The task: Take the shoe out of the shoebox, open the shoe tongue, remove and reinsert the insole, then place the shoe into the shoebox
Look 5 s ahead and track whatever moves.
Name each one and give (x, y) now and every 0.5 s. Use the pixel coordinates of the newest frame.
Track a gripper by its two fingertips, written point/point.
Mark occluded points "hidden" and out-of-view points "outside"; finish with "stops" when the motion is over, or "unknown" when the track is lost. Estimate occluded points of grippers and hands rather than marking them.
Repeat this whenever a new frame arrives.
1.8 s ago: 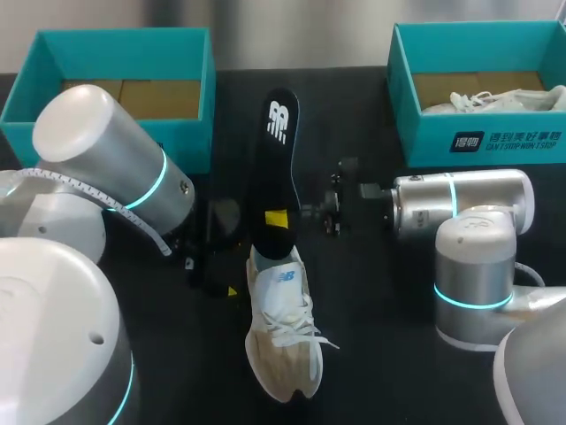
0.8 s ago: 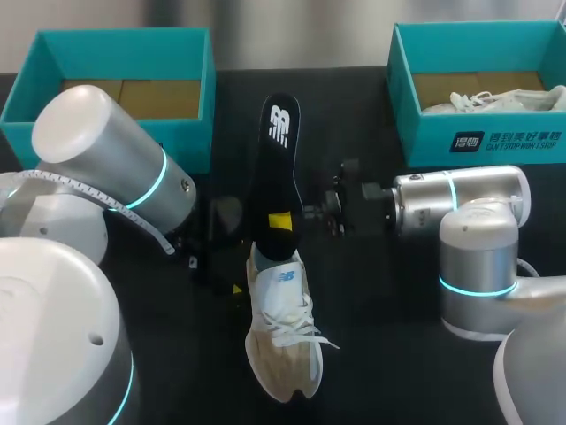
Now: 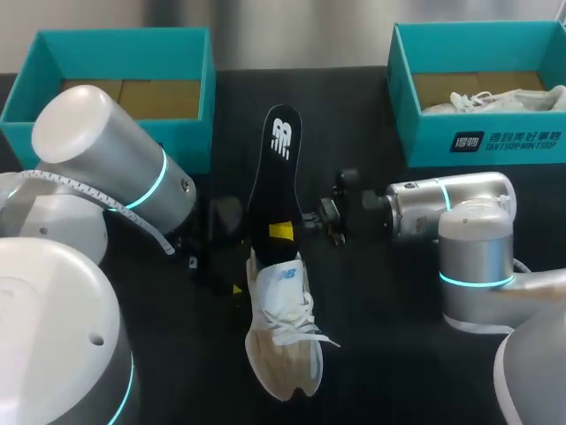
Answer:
black insole: (277, 193) (276, 205) (273, 219) (276, 229) (279, 239) (275, 235) (273, 230) (272, 228) (272, 228) (274, 238) (278, 252)
robot's right gripper: (269, 235)/(269, 234) (269, 246)/(269, 245) (269, 260)/(269, 260) (269, 272)/(269, 272) (271, 279)/(271, 278) (269, 277)/(269, 272) (270, 273)/(270, 266) (268, 266)/(268, 259) (266, 255)/(266, 252) (270, 266)/(270, 265) (272, 281)/(272, 280)

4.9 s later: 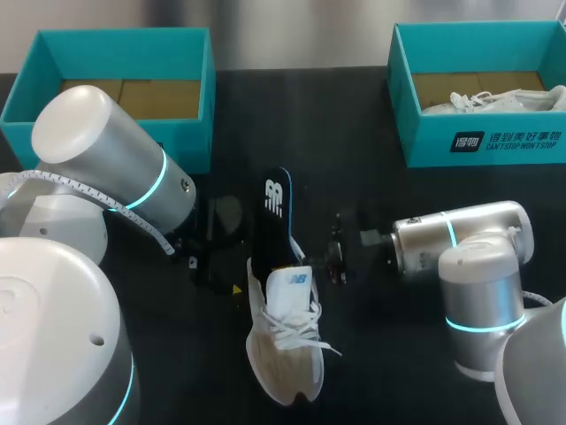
black insole: (278, 253) (278, 250) (279, 256) (281, 266) (282, 275) (280, 277) (280, 287) (281, 294) (281, 295) (282, 303) (283, 313)
robot's right gripper: (273, 281)/(273, 280) (269, 277)/(269, 268) (265, 261)/(265, 252) (268, 263)/(268, 262) (270, 279)/(270, 277) (264, 265)/(264, 258) (265, 262)/(265, 261) (267, 279)/(267, 279) (263, 265)/(266, 257) (267, 262)/(267, 261) (267, 280)/(267, 279)

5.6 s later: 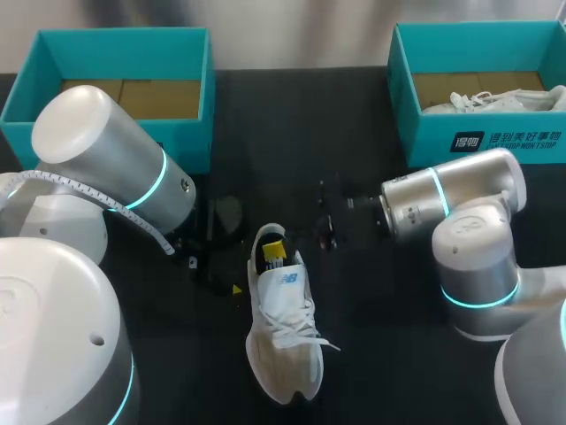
robot's left gripper: (237, 251)/(236, 295) (237, 251)/(236, 295) (237, 251)/(236, 295) (226, 247)/(223, 291) (210, 245)/(206, 289) (169, 231)/(154, 274) (141, 186)/(115, 225) (113, 146)/(79, 183) stops
robot's right gripper: (264, 259)/(266, 254) (266, 275)/(266, 275) (264, 275)/(267, 267) (264, 270)/(271, 254) (272, 259)/(283, 243) (293, 227)/(310, 211) (307, 197)/(321, 189) (299, 192)/(299, 192) (295, 191)/(295, 191) (272, 244)/(272, 244) (275, 243)/(275, 243)

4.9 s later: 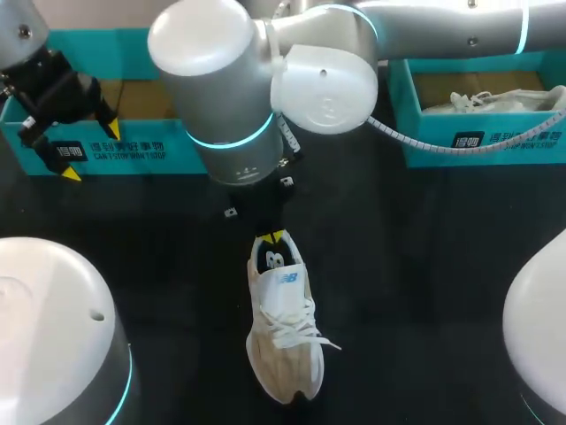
robot's right gripper: (273, 244)/(273, 244) (283, 261)/(283, 261) (295, 264)/(295, 264) (294, 272)/(294, 272) (280, 263)/(280, 263) (274, 272)/(274, 272) (275, 262)/(275, 262) (277, 265)/(277, 265) (270, 267)/(270, 267) (274, 265)/(274, 265) (273, 282)/(281, 280)

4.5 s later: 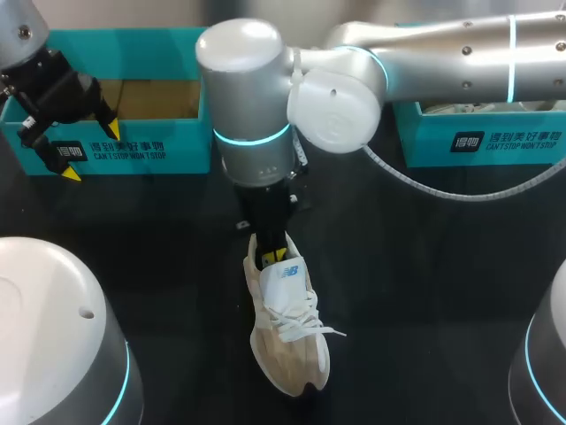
robot's right gripper: (274, 265)/(274, 265) (273, 282)/(281, 280) (260, 288)/(301, 273) (258, 288)/(305, 272) (257, 297)/(306, 281) (261, 305)/(311, 289) (268, 329)/(321, 312) (288, 339)/(325, 326) (315, 336)/(315, 336) (303, 316)/(311, 312) (287, 305)/(300, 299)

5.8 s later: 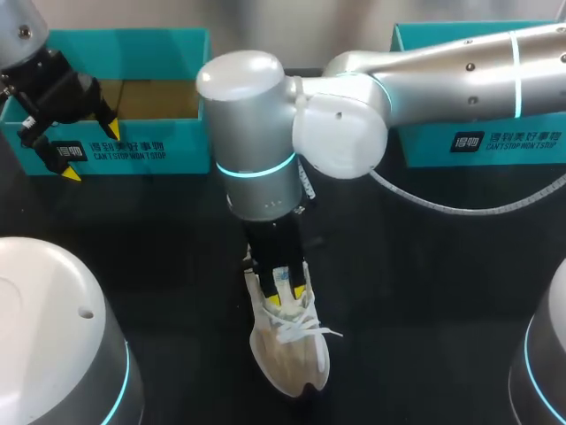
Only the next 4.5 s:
robot's right gripper: (280, 308)/(293, 304) (279, 295)/(294, 288) (289, 279)/(304, 269) (285, 262)/(304, 228) (278, 257)/(280, 208) (275, 247)/(270, 201) (270, 247)/(263, 204) (268, 252)/(261, 212) (268, 259)/(262, 221) (270, 256)/(266, 229)

